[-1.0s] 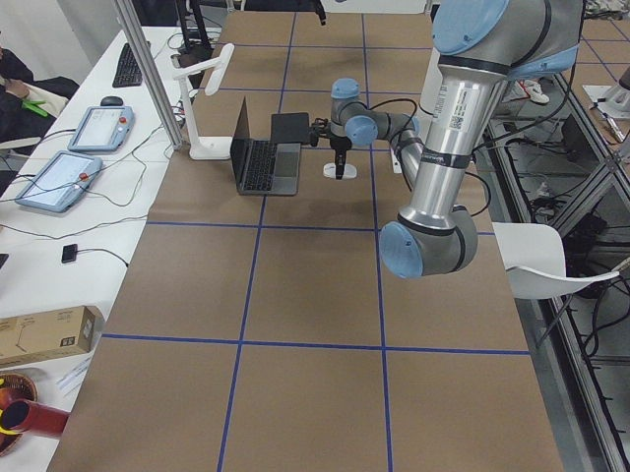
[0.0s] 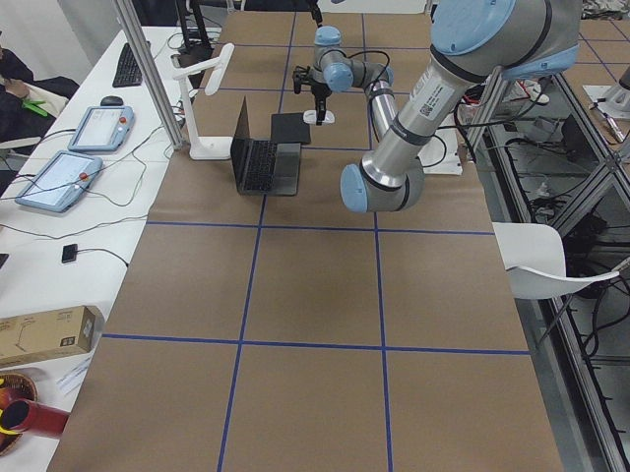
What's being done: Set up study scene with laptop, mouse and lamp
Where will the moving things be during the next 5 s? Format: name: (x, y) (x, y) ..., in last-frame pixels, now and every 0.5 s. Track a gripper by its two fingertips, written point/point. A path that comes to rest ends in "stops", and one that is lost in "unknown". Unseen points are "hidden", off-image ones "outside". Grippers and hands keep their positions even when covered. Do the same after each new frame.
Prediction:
white computer mouse: (319, 117) (309, 117) (299, 117) (292, 118) (291, 122) (289, 126) stops
robot's left gripper: (314, 122)/(313, 112) (297, 117)/(296, 107) (296, 121)/(294, 111) (292, 126)/(290, 116) (291, 127)/(289, 116) (292, 122)/(292, 107) (304, 126)/(305, 109) (297, 154)/(297, 136) (262, 203)/(267, 182) (224, 259)/(235, 233) (208, 315)/(223, 282)
robot's right gripper: (321, 31)/(316, 22) (317, 33)/(312, 24) (316, 33)/(311, 24) (316, 34)/(311, 25) (316, 34)/(311, 25) (315, 34)/(310, 25) (308, 33)/(305, 23) (300, 27)/(301, 17) (299, 19)/(302, 9) stops

